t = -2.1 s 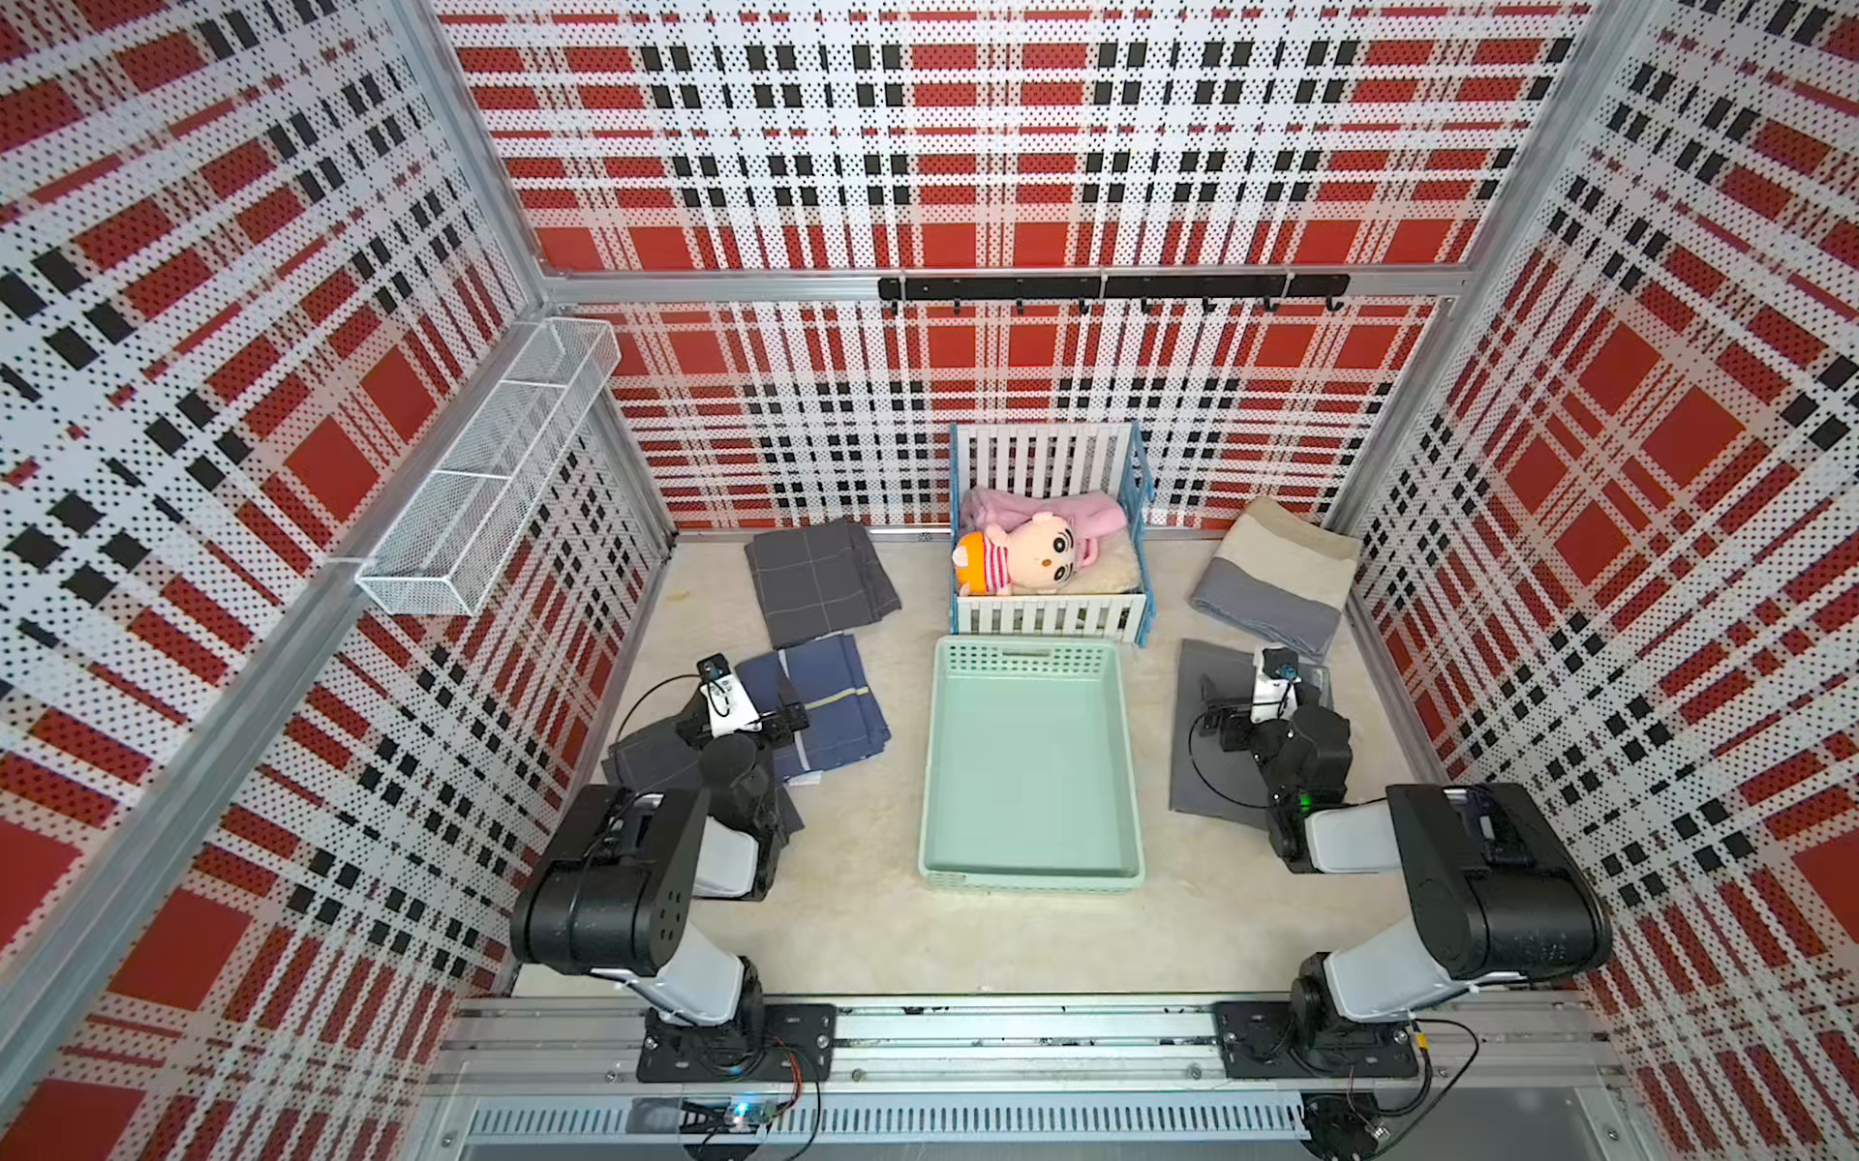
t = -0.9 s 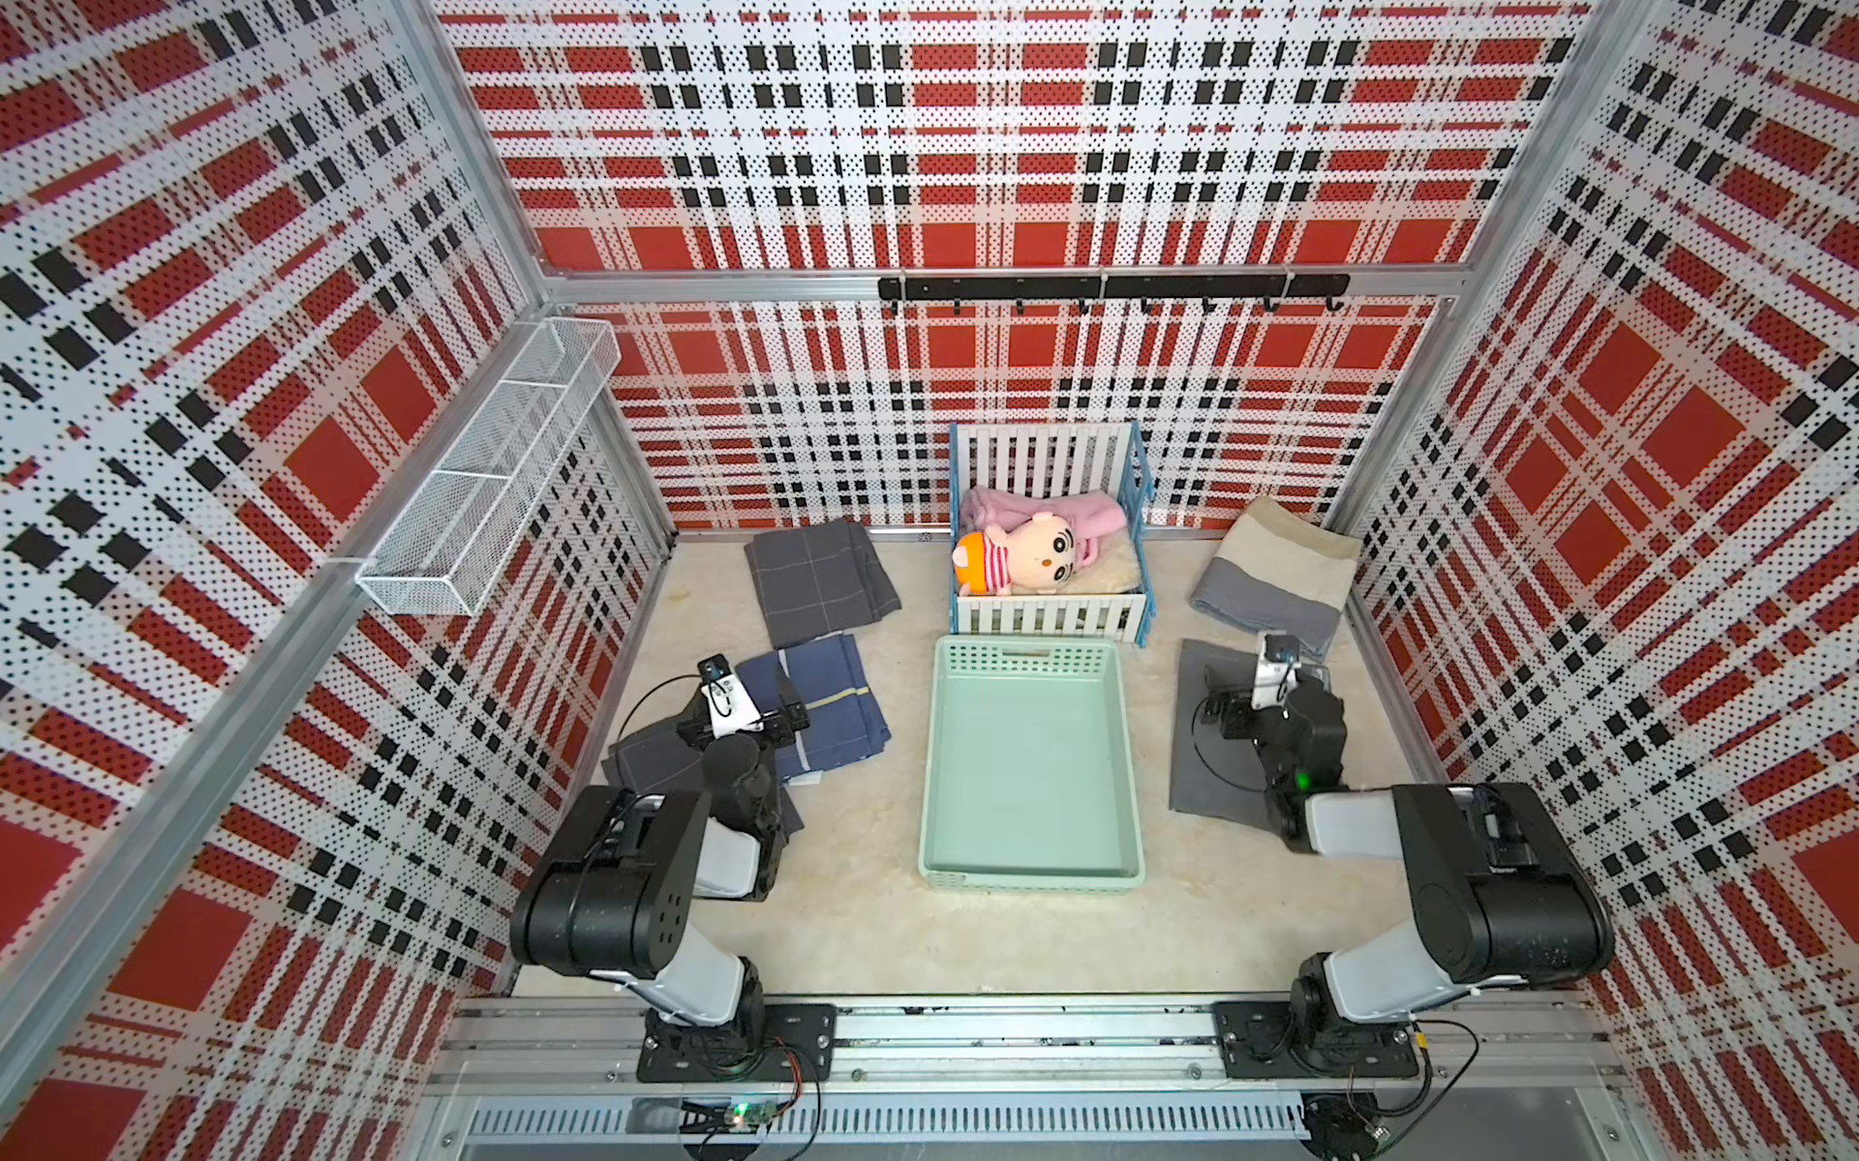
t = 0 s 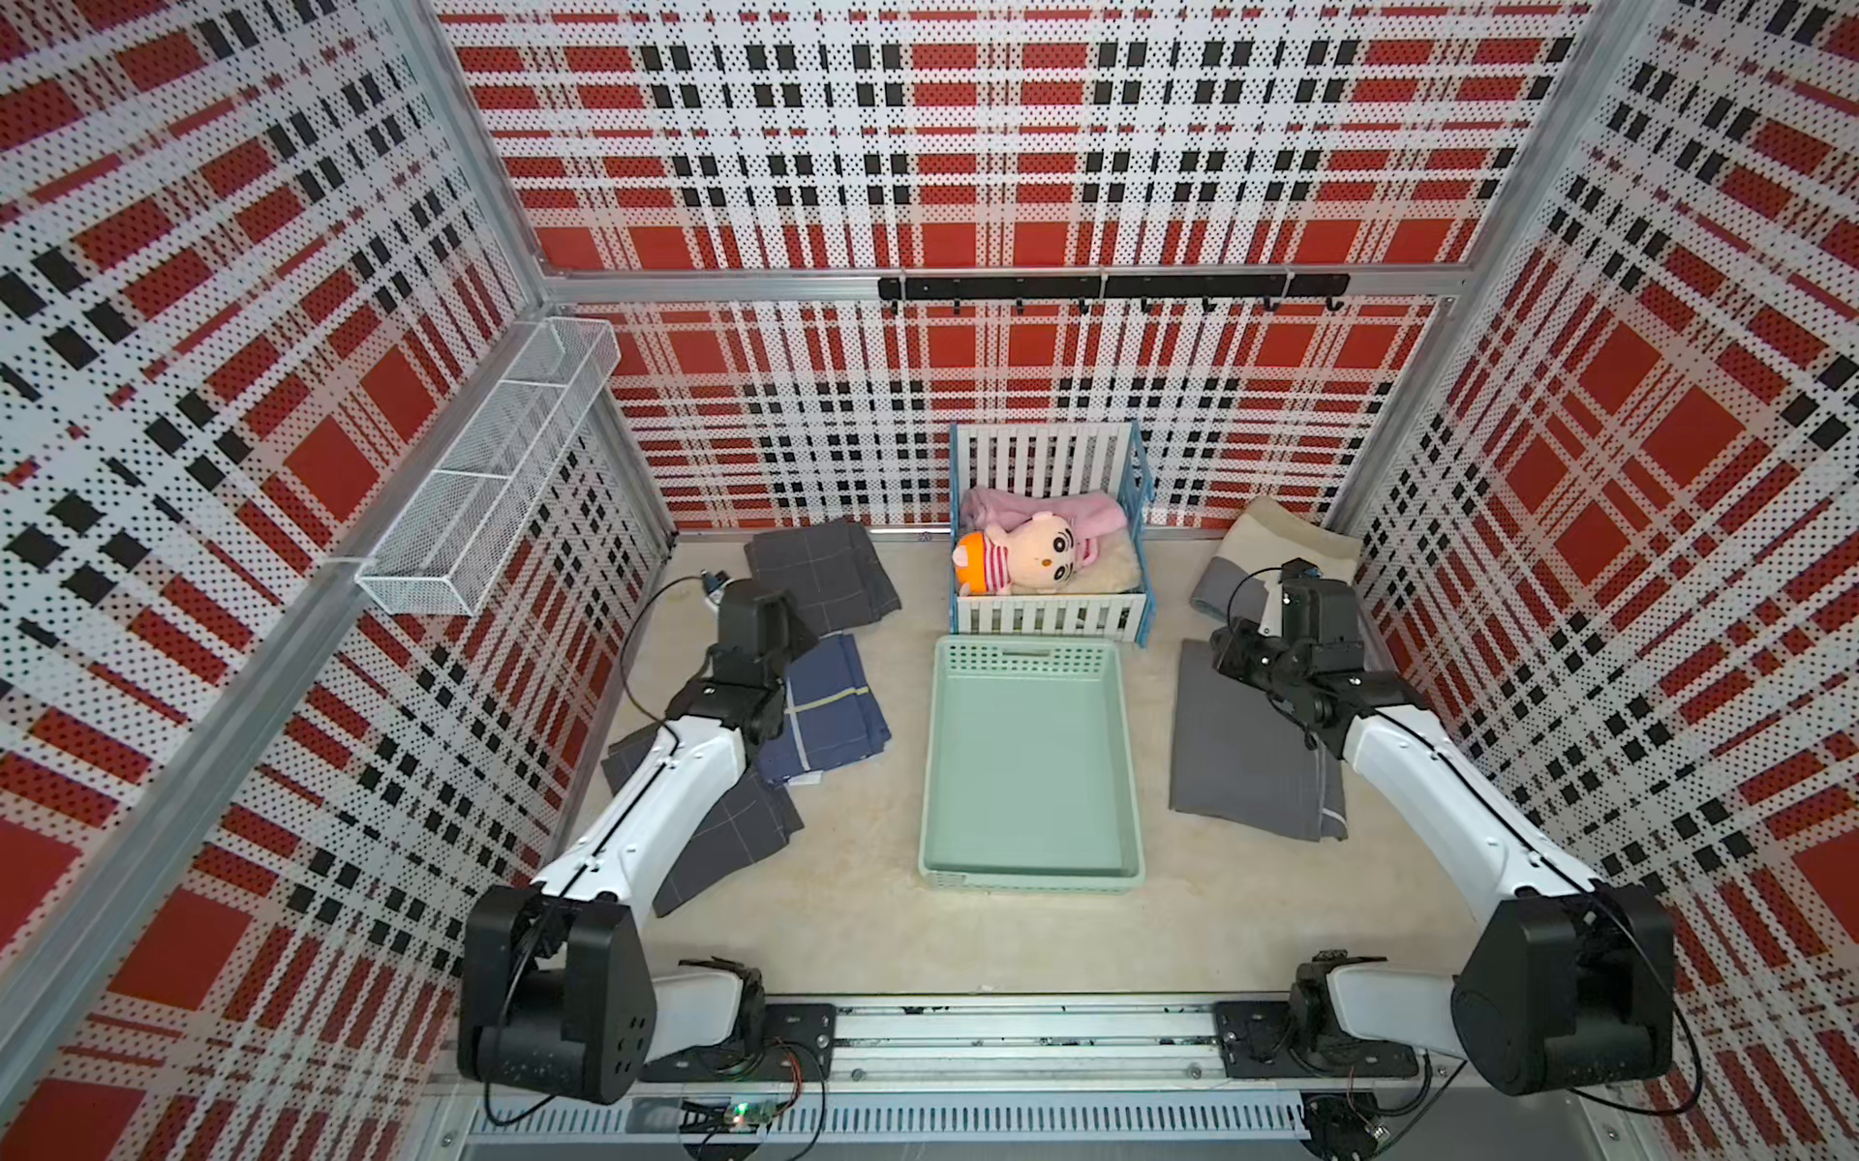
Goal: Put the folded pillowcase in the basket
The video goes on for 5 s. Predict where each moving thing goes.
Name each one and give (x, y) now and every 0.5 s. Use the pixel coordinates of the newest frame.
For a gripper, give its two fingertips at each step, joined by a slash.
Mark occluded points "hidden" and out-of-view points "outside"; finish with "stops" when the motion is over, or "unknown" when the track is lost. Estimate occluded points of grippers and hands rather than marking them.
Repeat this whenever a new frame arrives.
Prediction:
mint green plastic basket: (1028, 760) (1026, 761) (990, 772) (967, 768) (953, 755) stops
plain grey folded pillowcase: (1255, 740) (1255, 740) (1255, 740) (1255, 740) (1255, 740) (1255, 740) (1255, 740) (1205, 775) (1197, 789) stops
robot's left gripper: (765, 619)/(782, 608) (934, 589)/(961, 582) (957, 593)/(985, 587) (956, 598)/(984, 591) (959, 601)/(986, 595) (1014, 590)/(1048, 586) (1120, 648)/(1153, 649) (1097, 630)/(1129, 626) (1127, 678)/(1157, 674) (1111, 689)/(1142, 682) (1093, 720)/(1121, 715)
robot's right gripper: (1212, 638)/(1228, 645) (1123, 691)/(1135, 696) (1058, 702)/(1070, 706) (1049, 719)/(1055, 722) (1029, 701)/(1045, 705) (1066, 689)/(1093, 693) (1188, 744)/(1188, 744) (1143, 808)/(1143, 808) (1180, 766)/(1182, 767) (1221, 790)/(1221, 790) (1231, 806)/(1231, 806)

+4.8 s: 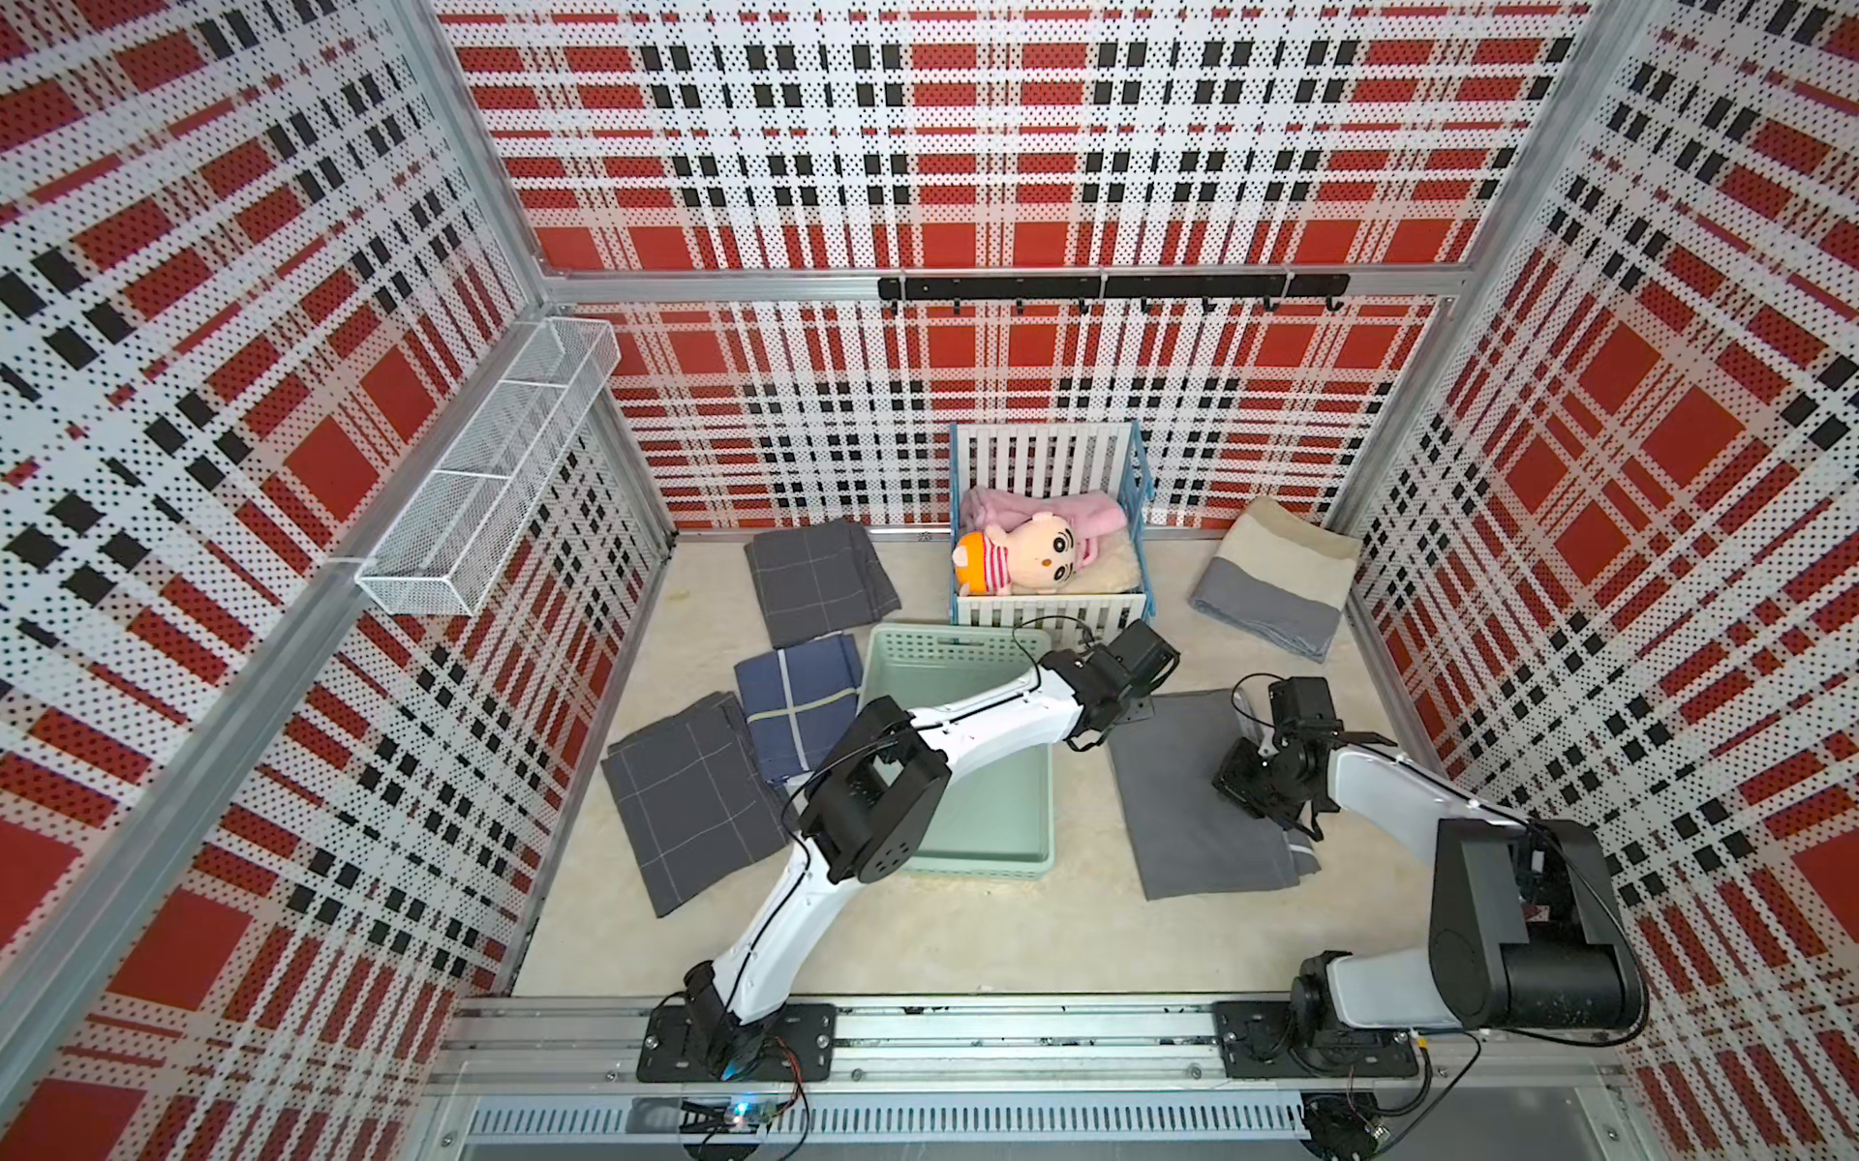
plain grey folded pillowcase: (1205, 792) (1210, 802) (1211, 804) (1211, 804) (1211, 804) (1180, 769) (1165, 752) (1167, 752) (1180, 719) (1116, 701) (997, 709)
robot's left gripper: (1103, 702)/(1133, 695) (1106, 715)/(1134, 709) (1104, 724)/(1131, 719) (1091, 728)/(1121, 722) (1121, 729)/(1122, 729) (1105, 671)/(1106, 670) (1097, 667)/(1098, 666) (1100, 667)/(1102, 667) (1154, 629)/(1156, 629) (1085, 602)/(1087, 602) (955, 603)/(956, 603)
robot's right gripper: (1226, 795)/(1226, 795) (1231, 810)/(1231, 810) (1230, 811)/(1231, 812) (1226, 809)/(1232, 813) (1225, 807)/(1232, 812) (1231, 765)/(1260, 782) (1219, 800)/(1257, 821) (1230, 827)/(1230, 827) (1236, 772)/(1238, 772) (1188, 736)/(1189, 737) (1042, 740)/(1043, 740)

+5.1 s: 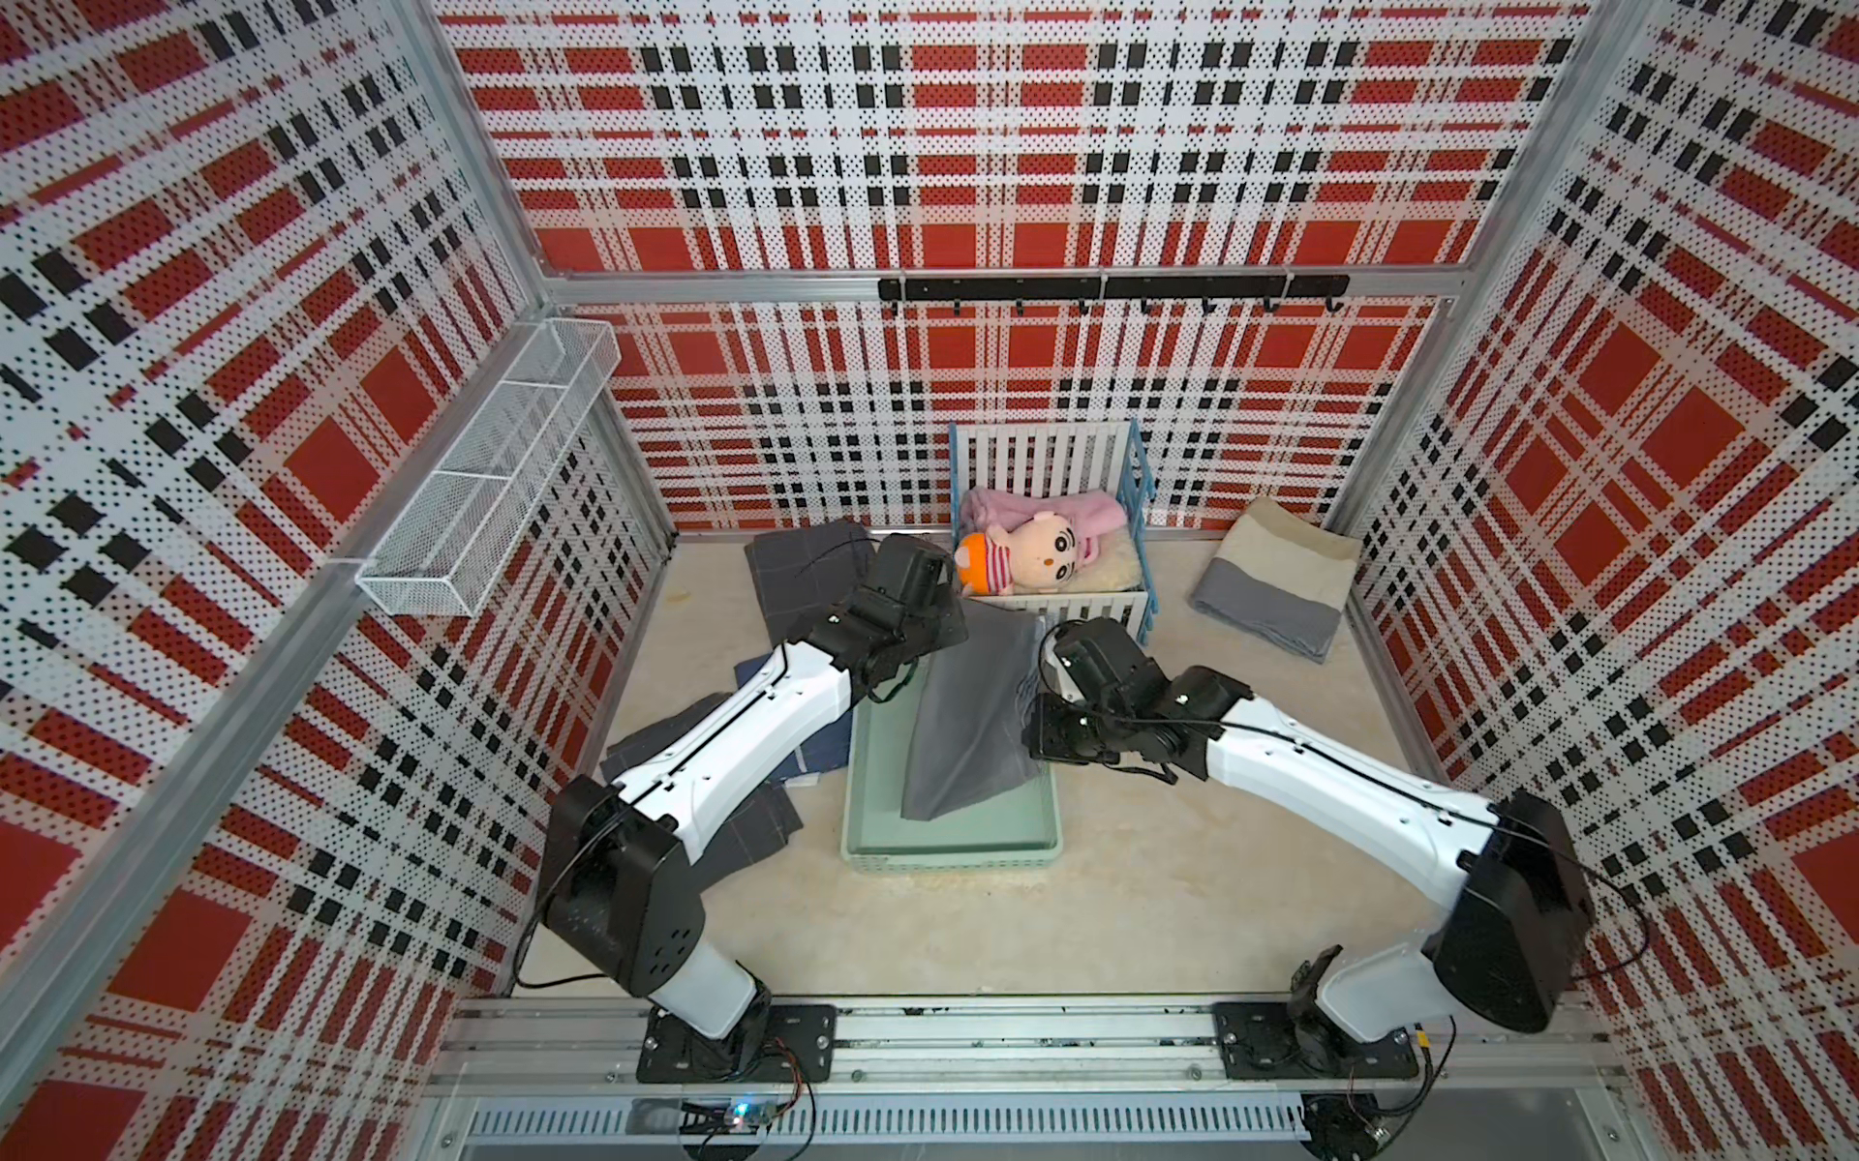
mint green plastic basket: (953, 746) (953, 746) (953, 746) (955, 746) (956, 746) (969, 742) (989, 742) (1024, 767) stops
plain grey folded pillowcase: (973, 711) (947, 746) (949, 756) (957, 758) (959, 758) (973, 755) (993, 757) (1022, 782) stops
robot's left gripper: (939, 614)/(940, 613) (913, 651)/(915, 651) (902, 672)/(904, 672) (881, 671)/(908, 663) (856, 671)/(891, 661) (845, 722)/(869, 717) (902, 736)/(906, 735) (917, 750)/(937, 750) (929, 631)/(961, 629) (948, 592)/(977, 592) (980, 582)/(1008, 584)
robot's right gripper: (1024, 740)/(1026, 740) (1000, 775)/(1001, 775) (1011, 793)/(1012, 793) (1006, 783)/(1042, 782) (1085, 745)/(1123, 746) (1172, 700)/(1212, 710) (1192, 686)/(1228, 699) (1245, 627)/(1277, 645) (1252, 597)/(1252, 597) (1249, 606)/(1249, 606) (1249, 697)/(1249, 697)

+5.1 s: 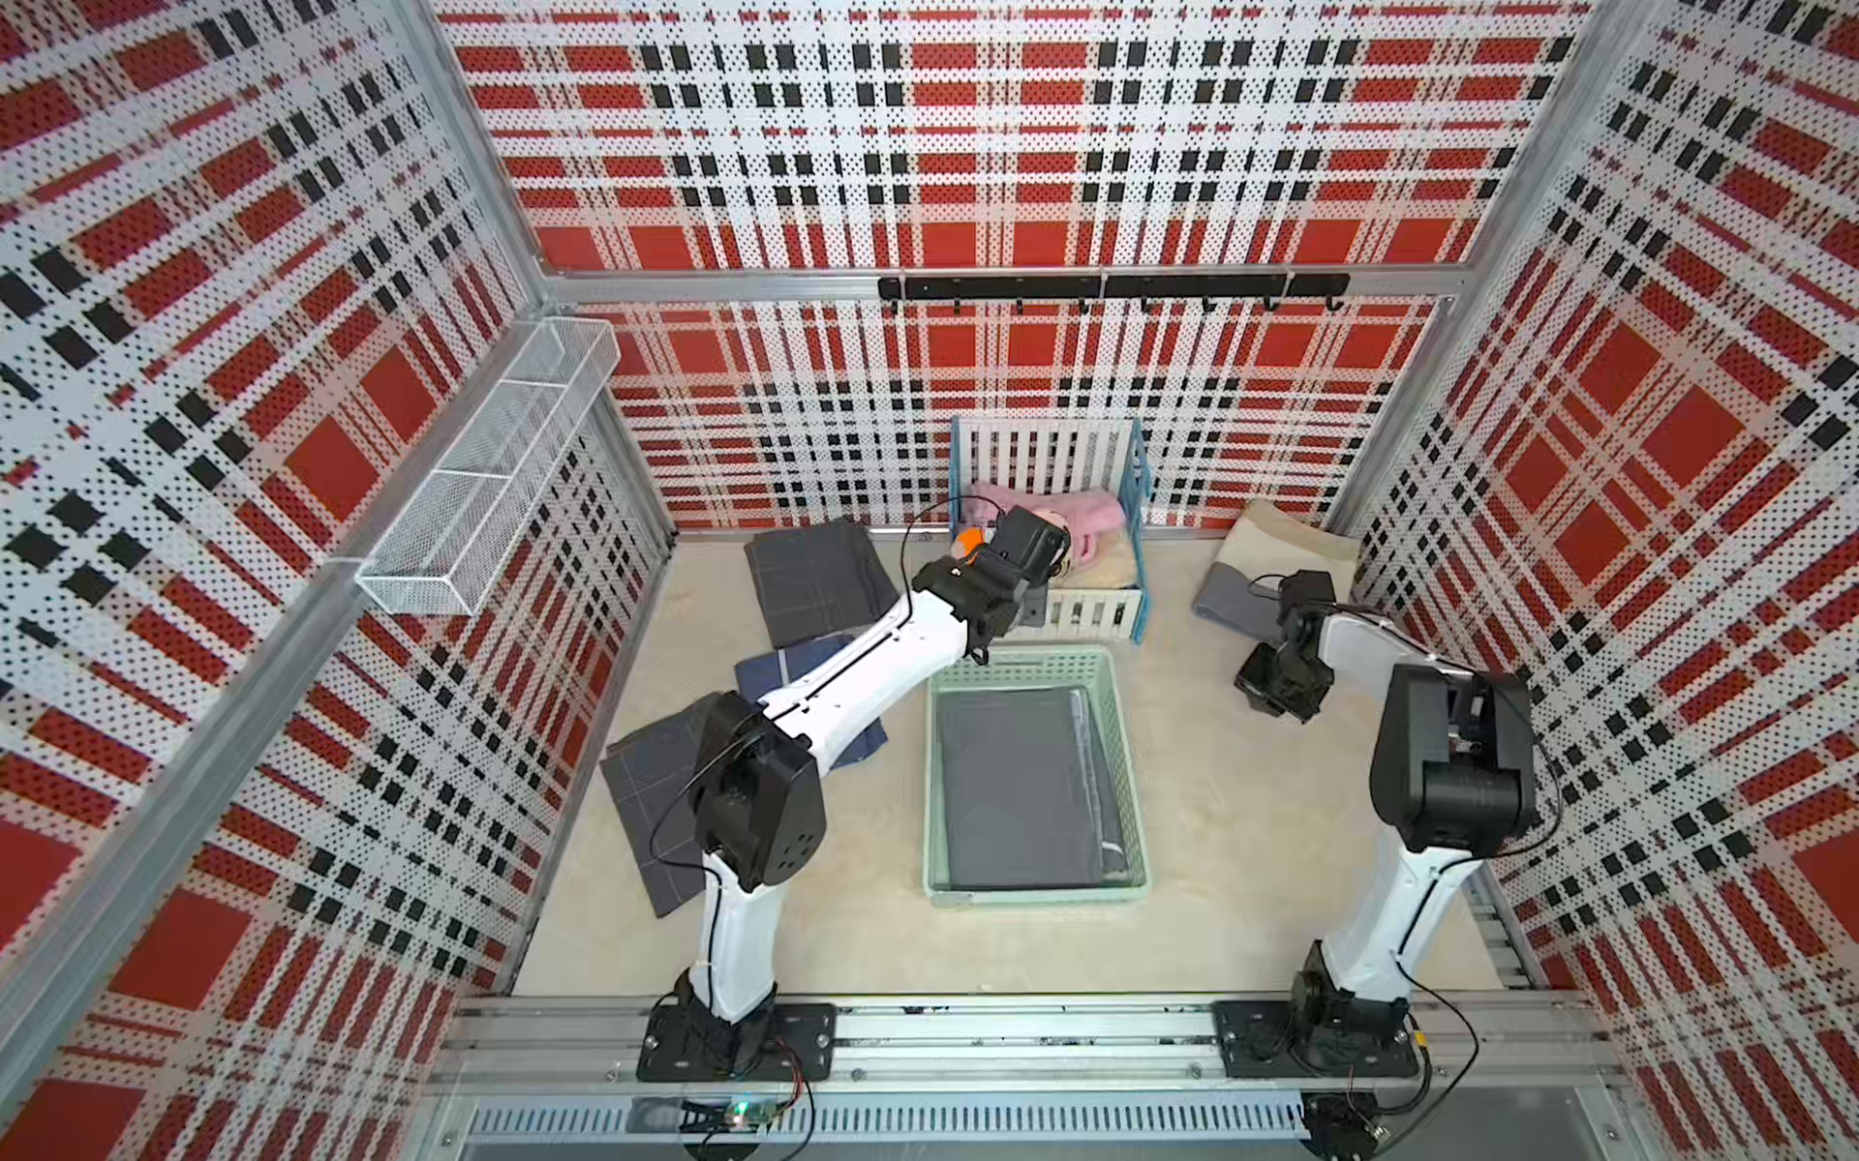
beige and grey folded pillowcase: (1278, 578) (1278, 580) (1274, 596) (1262, 659) (1240, 739) (1238, 739) (1250, 798) (1254, 797) (1243, 777) (1217, 753) (1217, 755)
robot's left gripper: (994, 586)/(1021, 588) (1003, 593)/(1030, 593) (1000, 602)/(1026, 599) (1012, 605)/(1037, 603) (1037, 603)/(1059, 602) (1033, 629)/(1055, 626) (1063, 611)/(1085, 609) (1133, 605)/(1152, 602) (1149, 631)/(1167, 630) (1142, 645)/(1159, 643) (1173, 667)/(1191, 665)
robot's right gripper: (1260, 704)/(1260, 704) (1300, 620)/(1300, 620) (1285, 631)/(1285, 631) (1265, 713)/(1265, 713) (1246, 763)/(1246, 763) (1191, 722)/(1191, 722) (1210, 780)/(1210, 780) (1297, 760)/(1297, 760) (1264, 740)/(1264, 740) (1255, 697)/(1255, 697) (1236, 782)/(1236, 782)

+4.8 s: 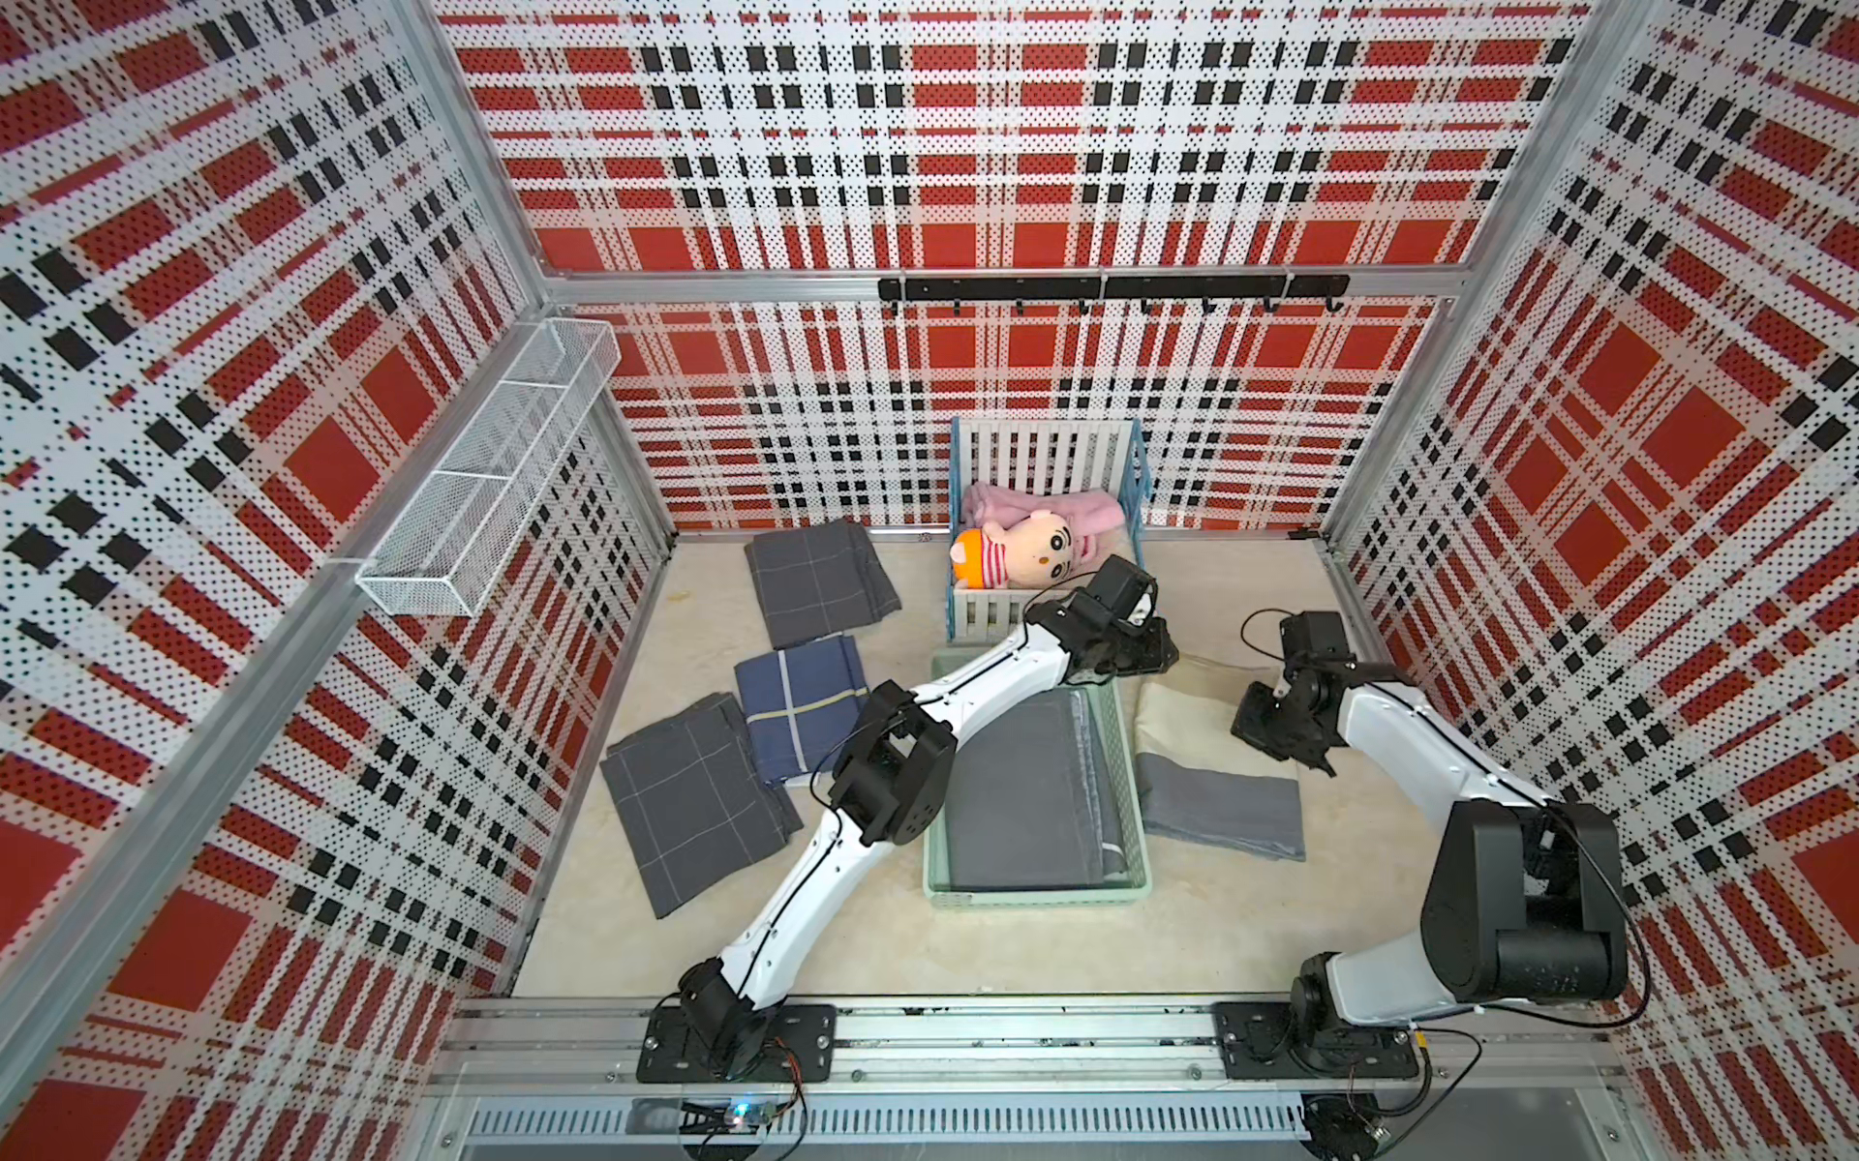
robot's left gripper: (1164, 659)/(1182, 657) (1171, 686)/(1188, 683) (1139, 700)/(1156, 698) (1162, 667)/(1192, 664) (1148, 705)/(1177, 704) (1150, 704)/(1179, 702) (1144, 687)/(1175, 686) (1143, 688)/(1174, 686) (1154, 685)/(1156, 685) (1139, 649)/(1141, 648) (1132, 659)/(1134, 659)
robot's right gripper: (1250, 739)/(1250, 739) (1234, 790)/(1234, 790) (1236, 807)/(1236, 807) (1237, 828)/(1237, 828) (1239, 803)/(1241, 805) (1240, 800)/(1248, 806) (1231, 782)/(1256, 799) (1235, 771)/(1262, 790) (1239, 771)/(1266, 791) (1249, 788)/(1284, 809) (1229, 830)/(1254, 845)

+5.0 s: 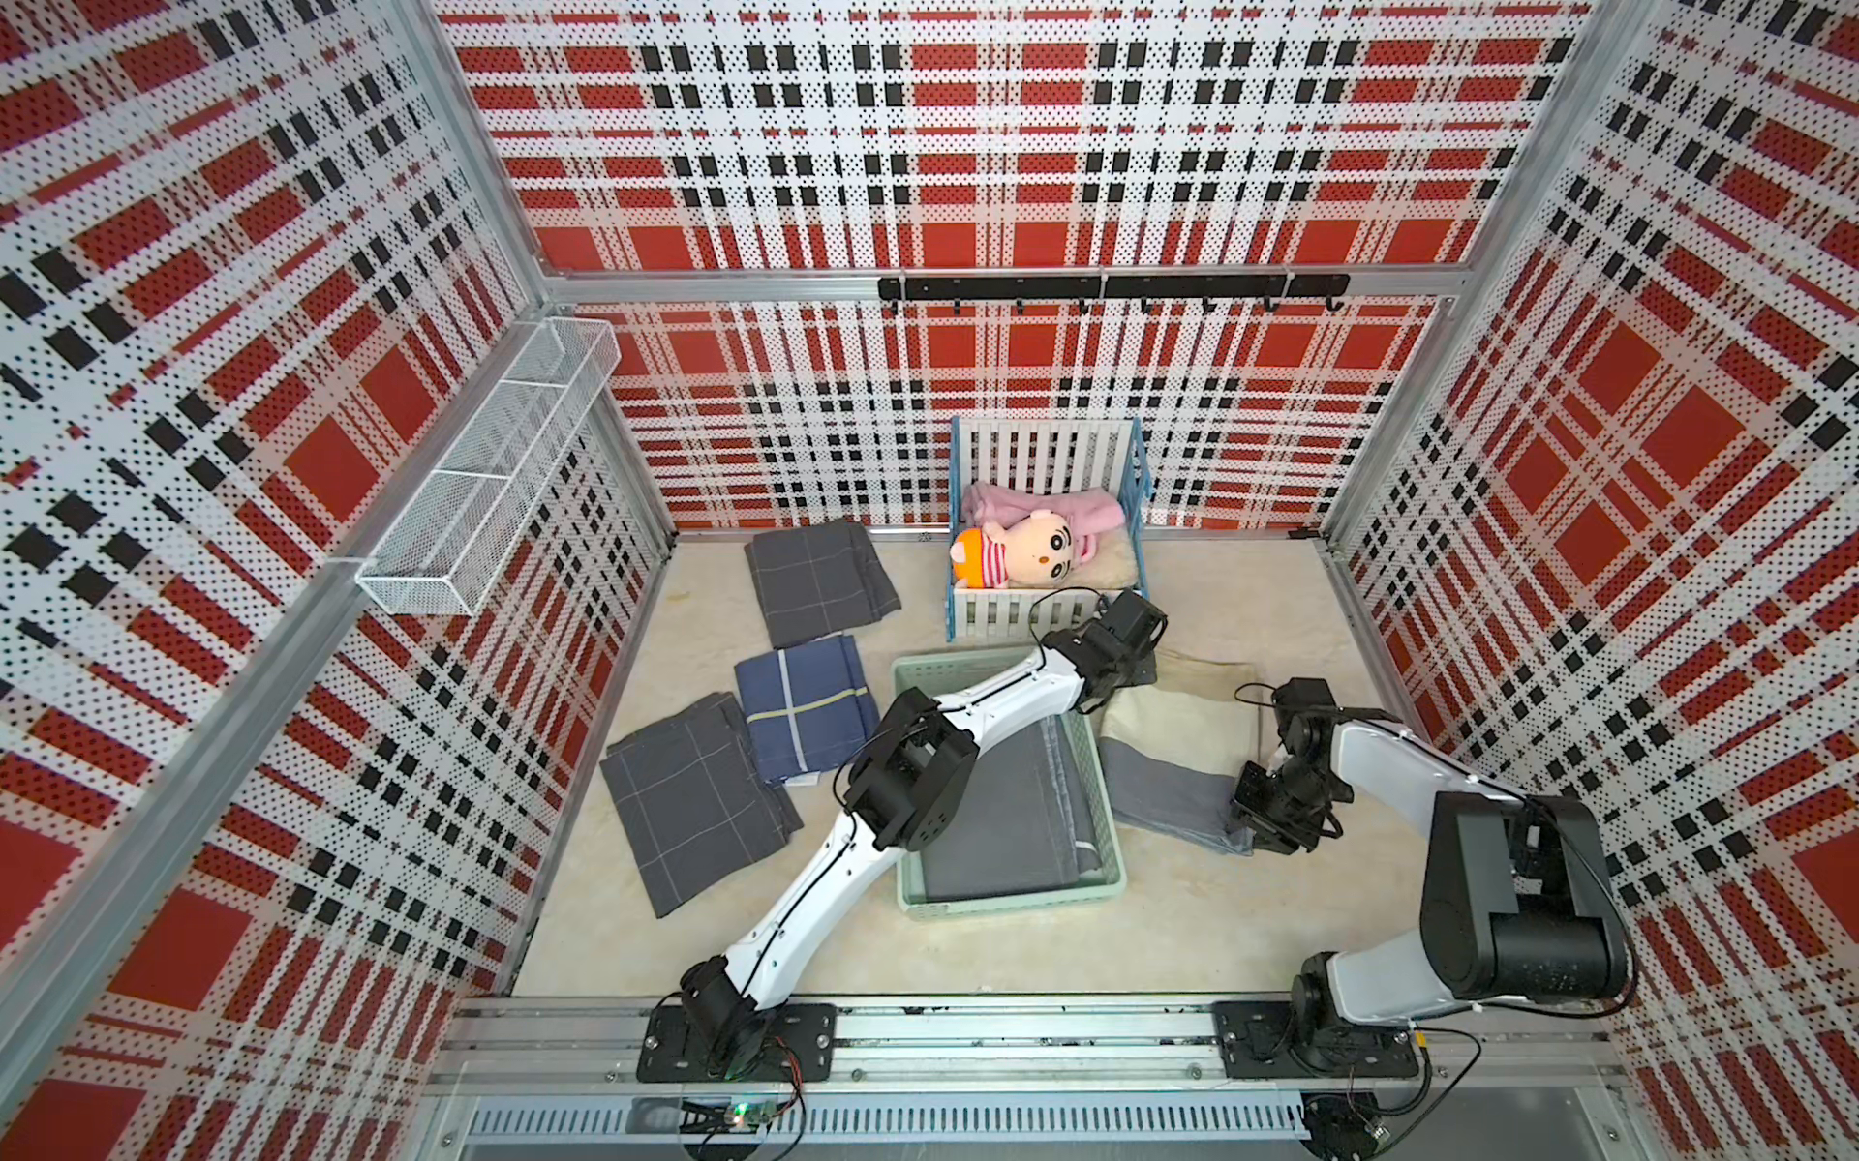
mint green plastic basket: (999, 778) (999, 778) (999, 778) (999, 778) (999, 778) (999, 778) (999, 778) (999, 778) (999, 778) (999, 778) (1057, 789)
plain grey folded pillowcase: (999, 792) (999, 792) (999, 792) (999, 792) (999, 792) (999, 792) (999, 792) (999, 792) (999, 792) (999, 792) (1053, 806)
beige and grey folded pillowcase: (1185, 749) (1188, 737) (1205, 697) (1104, 724) (1020, 753) (1009, 766) (1006, 782) (1001, 785) (999, 784) (999, 784) (1057, 800)
robot's left gripper: (1132, 660)/(1134, 660) (1152, 647)/(1154, 646) (1183, 603)/(1185, 603) (1041, 626)/(1044, 625) (946, 676)/(948, 675) (928, 684)/(930, 683) (933, 692)/(935, 691) (907, 703)/(942, 695) (888, 683)/(929, 675) (883, 757)/(909, 754) (961, 758)/(965, 758)
robot's right gripper: (1230, 831)/(1251, 844) (1248, 814)/(1249, 814) (1271, 755)/(1272, 756) (1170, 761)/(1171, 762) (1078, 799)/(1079, 799) (1070, 811)/(1070, 811) (1070, 832)/(1071, 832) (1058, 810)/(1085, 815) (1086, 769)/(1120, 773) (1090, 768)/(1125, 772) (1127, 747)/(1161, 753)

